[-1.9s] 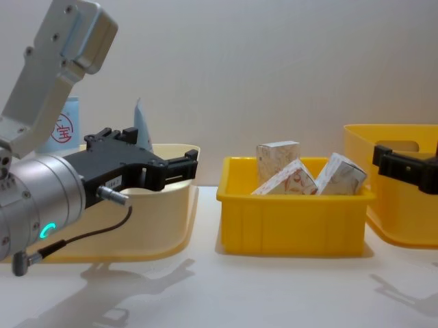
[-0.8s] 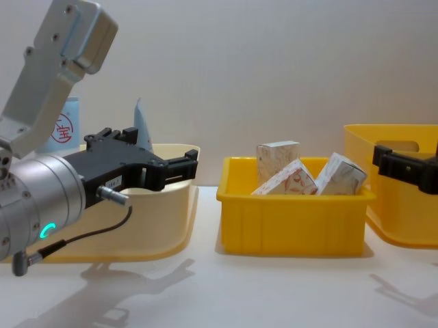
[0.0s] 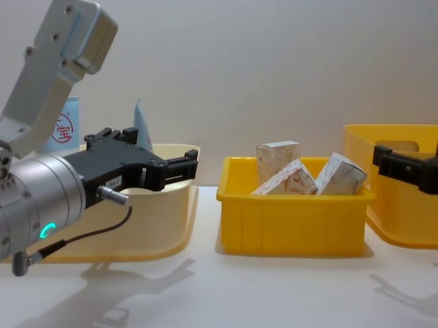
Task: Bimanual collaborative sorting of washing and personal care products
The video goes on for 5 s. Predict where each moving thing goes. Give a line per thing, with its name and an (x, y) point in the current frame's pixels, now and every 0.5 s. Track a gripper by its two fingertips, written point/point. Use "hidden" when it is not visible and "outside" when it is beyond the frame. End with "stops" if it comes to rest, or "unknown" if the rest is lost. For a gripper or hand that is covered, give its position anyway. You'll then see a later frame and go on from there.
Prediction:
blue and white cleanser tube: (144, 163) (144, 163) (144, 163) (144, 163) (144, 163) (144, 163) (147, 162) (150, 141) (164, 101) (193, 71) (239, 68)
left gripper: (131, 135)/(192, 161) (123, 128)/(184, 150) (108, 130)/(169, 143) (112, 135)/(170, 143) (116, 140)/(171, 143) (126, 142)/(167, 143) (137, 143)/(160, 144) (140, 124)/(159, 125) (151, 83)/(172, 81) (179, 49)/(199, 46) (227, 40)/(245, 37)

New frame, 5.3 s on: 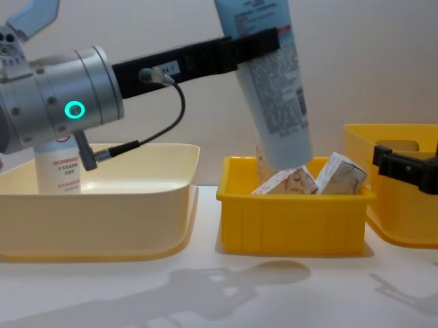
blue and white cleanser tube: (270, 73) (281, 83) (285, 87) (285, 87) (286, 88) (286, 88) (286, 88) (286, 88) (284, 88) (282, 89) (290, 89)
left gripper: (260, 42)/(276, 39) (277, 56)/(292, 54) (281, 61)/(296, 59) (282, 61)/(297, 60) (283, 62)/(298, 61) (283, 62)/(298, 61) (283, 62)/(298, 61) (283, 62)/(298, 61) (282, 62)/(297, 61) (276, 62)/(304, 60) (266, 61)/(314, 60)
right gripper: (378, 155)/(437, 147) (377, 154)/(437, 146) (372, 148)/(435, 139) (354, 134)/(412, 125) (336, 120)/(389, 110) (310, 128)/(364, 113) (284, 135)/(339, 116) (264, 140)/(319, 120) (260, 140)/(300, 126) (261, 139)/(291, 129) (270, 138)/(297, 129)

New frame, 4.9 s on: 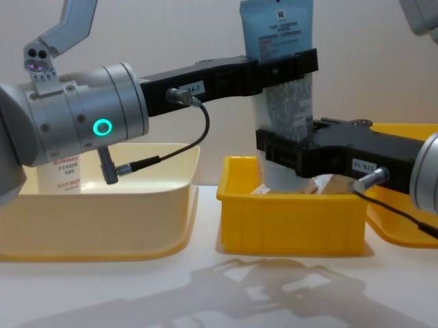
blue and white cleanser tube: (281, 90) (323, 84) (402, 59) hidden hidden hidden (437, 85) hidden hidden hidden hidden
left gripper: (267, 61)/(313, 59) (263, 60)/(316, 61) (263, 60)/(316, 60) (263, 60)/(316, 60) (263, 60)/(316, 60) (263, 60)/(316, 60) (263, 60)/(316, 60) (263, 60)/(316, 60) (263, 60)/(316, 60) (260, 63)/(313, 64) (246, 80)/(300, 85)
right gripper: (261, 139)/(289, 130) (302, 132)/(327, 124) (385, 97)/(406, 92) outside outside outside outside outside (430, 123)/(437, 123) (426, 100)/(437, 100) (420, 45)/(437, 45)

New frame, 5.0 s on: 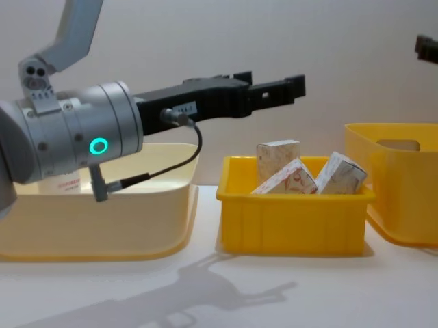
left gripper: (246, 80)/(300, 85) (210, 108)/(265, 121) (172, 126)/(229, 146) (140, 134)/(200, 159) (131, 135)/(192, 161) stops
right gripper: (420, 45)/(437, 45) (411, 64)/(437, 62) (392, 115)/(437, 110) (380, 152)/(437, 144) (378, 155)/(437, 147) (371, 157)/(431, 151) (359, 159)/(419, 158) (346, 162)/(407, 165) (328, 165)/(388, 172) (317, 169)/(375, 175) (312, 168)/(368, 173)

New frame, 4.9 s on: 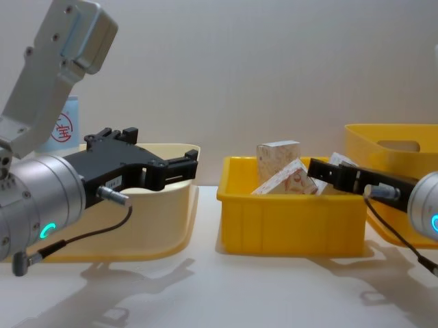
white soap box with grey pattern: (335, 187) (335, 187) (335, 187) (332, 186) (329, 186) (326, 177) (348, 128) (370, 78) (393, 29) (421, 61) hidden
white soap box with red pattern: (286, 193) (286, 193) (286, 193) (282, 193) (273, 200) hidden hidden hidden hidden hidden hidden
small yellow rectangular bin: (295, 206) (295, 206) (295, 206) (295, 206) (295, 206) (288, 206) stops
right gripper: (312, 168)/(369, 174) (310, 166)/(365, 172) (312, 167)/(362, 172) (322, 169)/(351, 171) (325, 169)/(348, 171) (318, 152)/(341, 154) (343, 102)/(366, 104) (368, 51)/(391, 54) (393, 0)/(416, 3) outside outside

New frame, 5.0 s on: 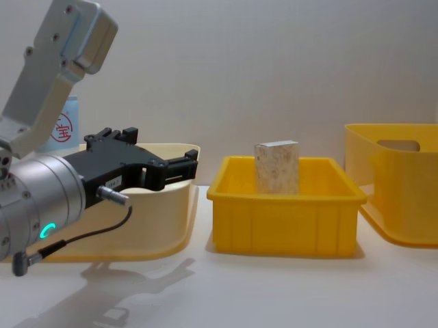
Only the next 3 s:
right gripper: outside outside (435, 126)/(437, 128) (433, 132)/(437, 133) (432, 119)/(437, 120) (428, 107)/(437, 108) (425, 101)/(437, 101)

